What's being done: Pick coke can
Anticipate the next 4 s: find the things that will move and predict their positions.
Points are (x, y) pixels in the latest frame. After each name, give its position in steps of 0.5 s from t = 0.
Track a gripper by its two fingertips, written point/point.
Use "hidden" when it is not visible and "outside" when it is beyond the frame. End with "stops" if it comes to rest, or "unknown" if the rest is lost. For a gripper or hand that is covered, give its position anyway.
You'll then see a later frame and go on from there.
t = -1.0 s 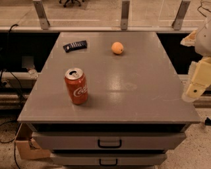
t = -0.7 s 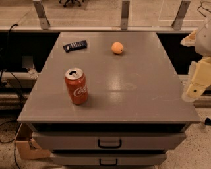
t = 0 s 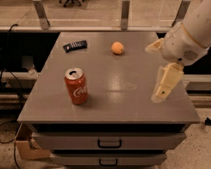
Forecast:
red coke can: (76, 86) (76, 86) (76, 86) (76, 86) (76, 86) (76, 86) (76, 82) (76, 74) (76, 67)
robot gripper: (155, 100)/(146, 50) (134, 101)/(127, 53) (113, 102)/(107, 56) (96, 102)/(91, 59) (88, 102)/(82, 61) (79, 96)/(78, 69) (77, 89)/(77, 68) (77, 82)/(78, 62) (78, 74)/(78, 56)

